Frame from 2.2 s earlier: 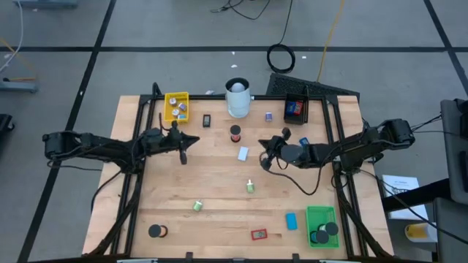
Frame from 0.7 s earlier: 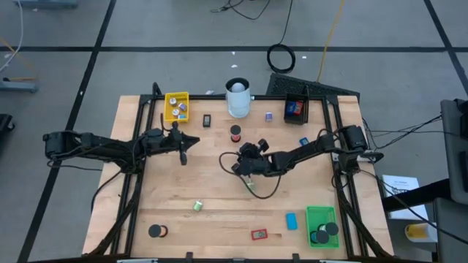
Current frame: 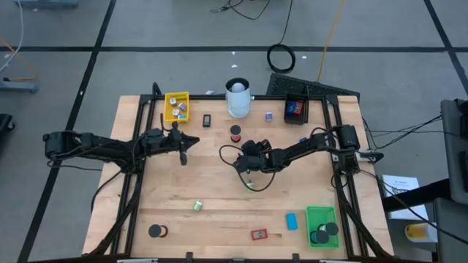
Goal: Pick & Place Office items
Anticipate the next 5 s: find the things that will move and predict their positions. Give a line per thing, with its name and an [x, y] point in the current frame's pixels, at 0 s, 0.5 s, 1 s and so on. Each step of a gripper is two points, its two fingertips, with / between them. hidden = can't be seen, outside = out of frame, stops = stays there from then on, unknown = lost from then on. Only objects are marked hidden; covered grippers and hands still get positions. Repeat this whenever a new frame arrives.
pale blue eraser: hidden hidden hidden [246, 152] hidden hidden hidden hidden hidden hidden [301, 114]
robot's right gripper: [239, 153]/[249, 146] [244, 152]/[255, 146] [247, 155]/[255, 149] [248, 154]/[253, 150] [259, 144]/[265, 140] [286, 116]/[293, 114] [294, 112]/[301, 112] [293, 111]/[300, 111] [293, 110]/[303, 110] [283, 109]/[287, 107] [272, 112]/[273, 111]

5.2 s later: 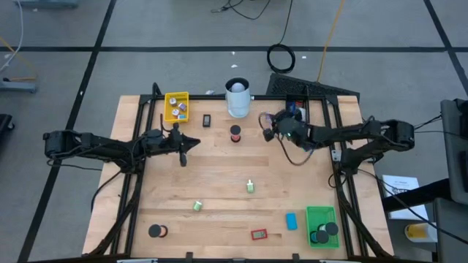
robot's left gripper: [200, 141]/[201, 142] [203, 146]/[204, 148] [207, 163]/[207, 165] [203, 178]/[203, 183] [200, 187]/[200, 192] [199, 192]/[198, 206] [194, 195]/[195, 210] [196, 194]/[199, 209] [193, 191]/[195, 204] [197, 191]/[198, 202] [197, 189]/[198, 200]
robot's right gripper: [270, 116]/[271, 115] [270, 134]/[270, 133] stops

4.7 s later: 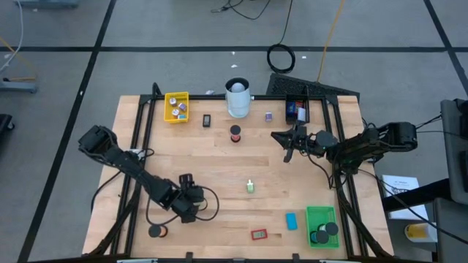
small green glue bottle: [197, 205] hidden hidden hidden hidden hidden hidden hidden [175, 107] stops
robot's left gripper: [198, 190]/[199, 204] [198, 191]/[199, 200] [194, 172]/[195, 179] [177, 115]/[181, 120] [169, 100]/[175, 104] [170, 105]/[175, 108] [167, 103]/[176, 109] [186, 112]/[189, 115] [201, 134]/[202, 134] [201, 141]/[201, 142] [201, 140]/[201, 143]
robot's right gripper: [271, 133]/[271, 133] [271, 133]/[271, 133] [271, 134]/[271, 133] [271, 134]/[271, 133] [271, 134]/[271, 133] [271, 134]/[271, 133] [271, 134]/[271, 133] [271, 134]/[271, 133] [271, 134]/[271, 133] [258, 138]/[258, 138] [261, 148]/[261, 147]

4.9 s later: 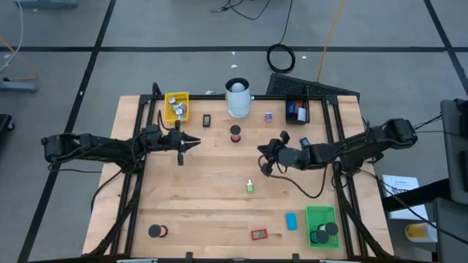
robot's right gripper: [257, 147]/[258, 147] [294, 138]/[295, 137] [307, 137]/[307, 137] [300, 142]/[300, 142] [301, 141]/[303, 141] [308, 148]/[314, 147] [302, 146]/[311, 143] [303, 147]/[309, 143] [297, 140]/[303, 138] [292, 112]/[298, 112] [290, 112]/[296, 112]

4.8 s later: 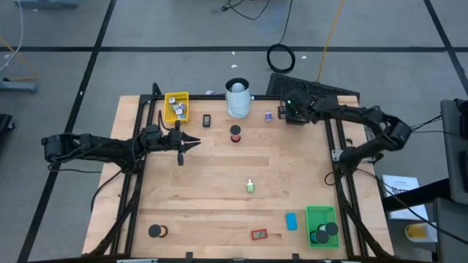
robot's left gripper: [201, 140]/[201, 143] [201, 140]/[201, 143] [201, 140]/[201, 143] [201, 140]/[201, 143] [201, 145]/[201, 148] [203, 146]/[203, 147] [206, 147]/[206, 147] stops
robot's right gripper: [289, 110]/[295, 110] [291, 111]/[297, 111] [291, 115]/[298, 115] [288, 111]/[297, 111] [276, 121]/[278, 120] [261, 135]/[261, 135] [247, 131]/[249, 127] [236, 132]/[244, 124] [230, 132]/[240, 122] stops

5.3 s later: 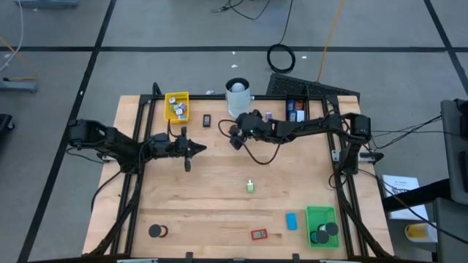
black spool of red wire: [235, 134] [235, 134] [235, 134] [235, 134] [238, 131] [258, 150] [285, 177] [295, 189] stops
robot's right gripper: [229, 131]/[238, 120] [229, 132]/[238, 120] [229, 133]/[236, 123] [231, 132]/[237, 124] [233, 131]/[237, 126] [254, 152]/[259, 145] [281, 180]/[284, 173] [292, 192]/[294, 184] [292, 194]/[294, 185] [294, 195]/[297, 183] [291, 188]/[295, 176]

